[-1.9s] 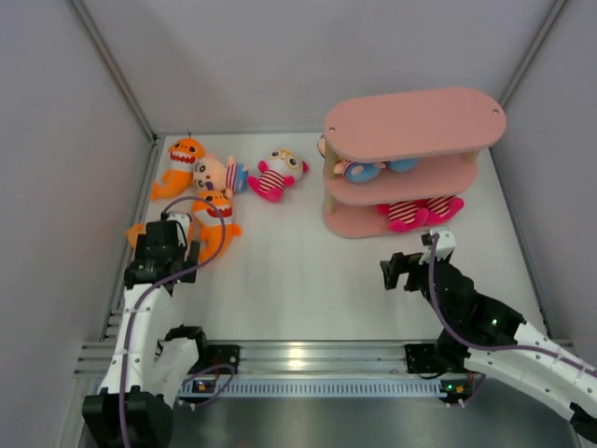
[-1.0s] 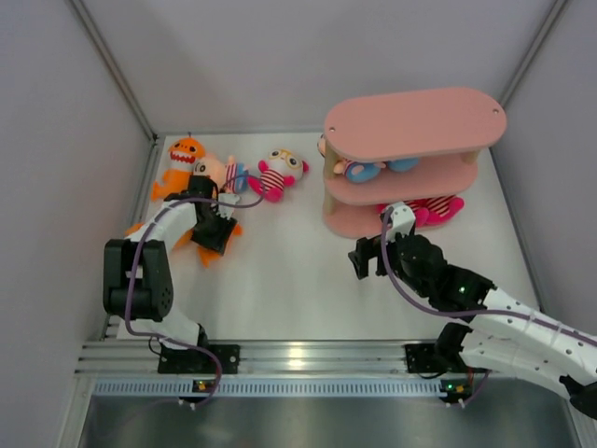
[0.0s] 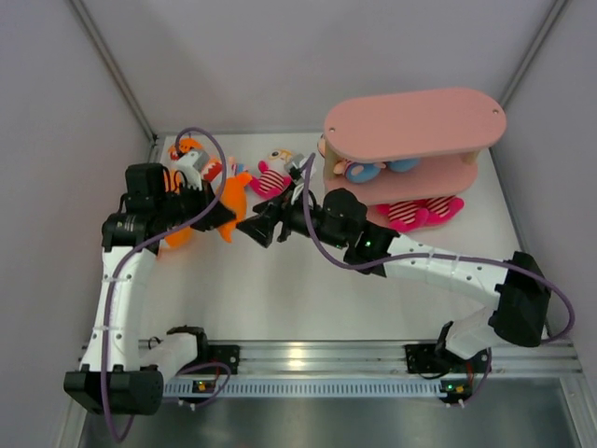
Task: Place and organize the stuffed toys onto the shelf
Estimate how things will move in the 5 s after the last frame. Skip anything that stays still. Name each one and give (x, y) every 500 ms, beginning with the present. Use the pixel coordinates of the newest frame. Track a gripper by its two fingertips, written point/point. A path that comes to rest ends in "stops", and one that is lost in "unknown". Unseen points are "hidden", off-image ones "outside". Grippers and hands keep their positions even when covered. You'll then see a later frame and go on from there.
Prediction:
orange shark plush: (220, 189) (222, 191) (223, 194) (309, 111) (412, 86) (466, 99) (466, 95) stops
orange shark plush: (164, 232) (164, 232) (164, 232) (164, 232) (164, 232) (164, 232) (164, 232) (164, 233) (176, 210) (211, 143) (218, 145)
robot's left gripper: (234, 214)/(234, 214) (239, 219)/(239, 219) (239, 221)/(239, 221) (188, 188)/(219, 200) (184, 197)/(216, 209) (189, 197)/(219, 208) (178, 215)/(208, 225) (155, 226)/(185, 236) (183, 225)/(183, 225) (202, 146)/(202, 146) (212, 152)/(212, 152)
robot's right gripper: (237, 224)/(253, 209) (244, 218)/(255, 211) (243, 212)/(244, 211) (283, 128)/(284, 128) (438, 108)/(438, 108) (478, 140)/(478, 140) (481, 131)/(492, 141) (485, 136)/(504, 148) (491, 138)/(515, 149) (435, 146)/(463, 132) (255, 216)/(277, 183)

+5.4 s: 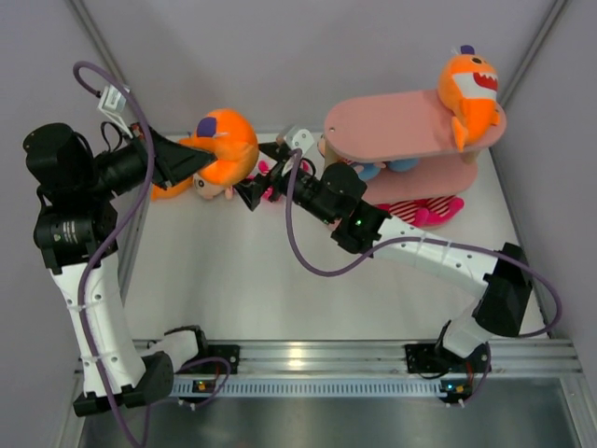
orange shark plush: (223, 147) (230, 170) (247, 224) (257, 258) (255, 254) (255, 248) (256, 247) (255, 248) (252, 247) (309, 166) (393, 103)
robot's left gripper: (213, 153)/(213, 154) (214, 155)/(214, 155) (201, 168)/(226, 191) (214, 229)/(225, 267) (221, 224)/(227, 264) (233, 240)/(233, 240) (231, 243)/(231, 243) (228, 246)/(228, 246) (227, 244)/(227, 244) (189, 209)/(215, 227) (177, 212)/(206, 230)
robot's right gripper: (226, 178)/(254, 147) (237, 174)/(239, 172) (272, 226)/(273, 224) (290, 284)/(291, 283) (281, 270)/(281, 269) (272, 271)/(273, 270) (296, 254)/(309, 233) (274, 269)/(284, 252) (270, 267)/(272, 265) (289, 184)/(290, 183) (402, 114)/(403, 115)

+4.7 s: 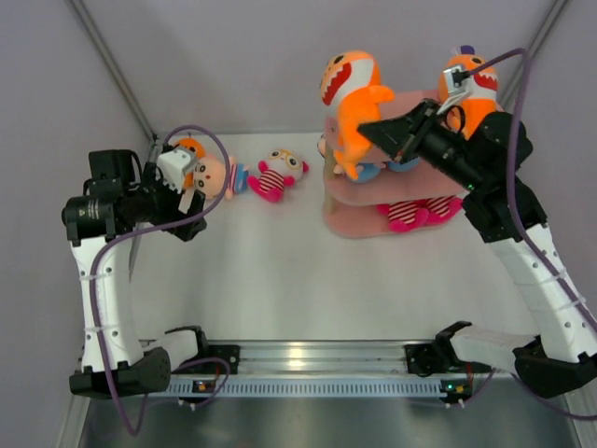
orange shark plush: (354, 105) (408, 104) (413, 109) (423, 116) stops
orange shark plush: (181, 167) (181, 167) (181, 167) (181, 167) (181, 167) (182, 168) (184, 168) (183, 169) (189, 167) (206, 144) (202, 158)
robot's left gripper: (175, 205)/(205, 224) (177, 213)/(206, 231) (177, 213)/(206, 232) (181, 218)/(208, 234) (166, 166)/(192, 172) (172, 174)/(195, 177) (167, 172)/(191, 172) (185, 183)/(186, 183) (176, 173)/(176, 173) (194, 174)/(194, 174) (201, 179)/(201, 179)
robot's right gripper: (361, 126)/(362, 126) (406, 120)/(407, 121) (418, 120)/(429, 128) (436, 119)/(456, 125) (404, 143)/(428, 138) (391, 168)/(413, 157) (379, 176)/(399, 161) (376, 181)/(396, 165) (343, 199)/(361, 182) (241, 223)/(259, 207) (198, 210)/(218, 196)

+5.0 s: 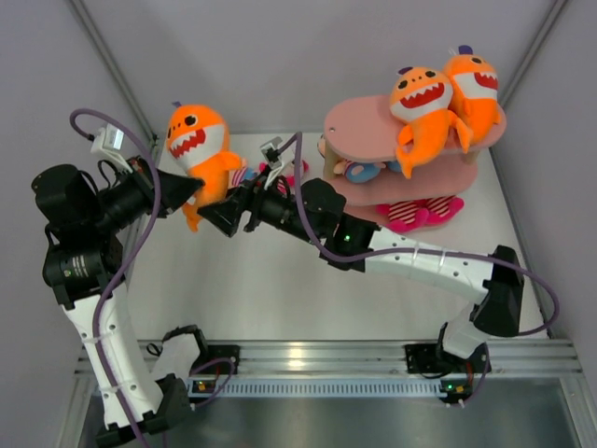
orange shark plush: (201, 159) (229, 172) (379, 77) (368, 92) (358, 110) (365, 118) (368, 126) stops
robot's left gripper: (201, 179)/(201, 179) (188, 179)/(211, 179) (165, 173)/(199, 176) (165, 176)/(199, 178) (165, 177)/(200, 178) (173, 187)/(205, 188) (203, 198)/(225, 202) (221, 193)/(234, 198) (224, 186)/(236, 192) (230, 190)/(230, 190) (211, 192)/(211, 192)
robot's right gripper: (198, 210)/(218, 196) (216, 197)/(217, 196) (376, 99)/(377, 99) (359, 123)/(360, 124) (358, 138)/(364, 139) (374, 130)/(393, 134) (390, 120)/(412, 123) (410, 129)/(435, 127) (418, 146)/(444, 140) (411, 149)/(438, 142) (390, 170)/(410, 152)

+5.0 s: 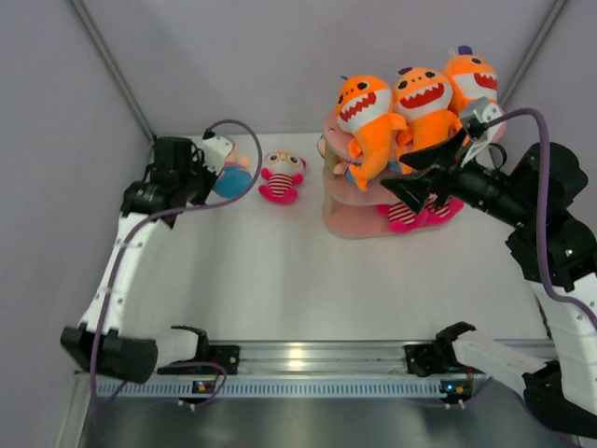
boy doll with blue shorts: (222, 174) (236, 227) (242, 239) (249, 250) (277, 269) (376, 252) (446, 217) (471, 182) (455, 170) (450, 161) (451, 157)
robot's left gripper: (207, 187)/(207, 187) (223, 242)/(223, 242) (229, 256)/(229, 256) (231, 259)/(231, 259) (229, 251)/(237, 283) (223, 255)/(234, 285) (225, 251)/(236, 281) stops
robot's right gripper: (381, 177)/(398, 156) (280, 255)/(284, 220) (261, 254)/(260, 211) (255, 256)/(252, 227) (289, 284)/(289, 283) (383, 258)/(383, 257) (452, 238)/(452, 237) (461, 199)/(461, 198) (455, 184)/(455, 183) (453, 177)/(453, 172) (461, 178)/(459, 157)

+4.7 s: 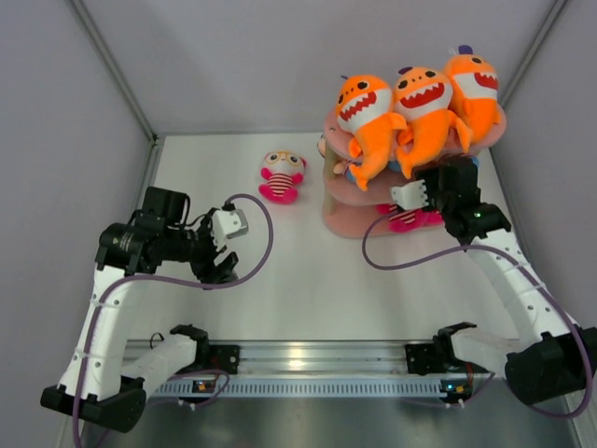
pink striped panda plush: (282, 176) (282, 176) (282, 176) (283, 177) (283, 180) (276, 175) (273, 176) (264, 180) (256, 186) (253, 193) (247, 200)
robot's left gripper: (227, 249)/(237, 277) (228, 246)/(240, 273) (243, 205)/(257, 213) (258, 185)/(275, 189) (274, 193)/(275, 193) (263, 188)/(263, 188) (260, 191)/(260, 191) (245, 190)/(245, 190) (235, 206)/(235, 206) (236, 212)/(236, 212) (237, 220)/(237, 220)
robot's right gripper: (455, 179)/(452, 162) (462, 183)/(463, 161) (433, 211)/(443, 187) (429, 220)/(443, 195) (420, 228)/(434, 203) (416, 230)/(431, 204) (416, 231)/(432, 205) (411, 235)/(429, 208) (393, 231)/(410, 203) (371, 228)/(386, 198) (274, 240)/(282, 205)

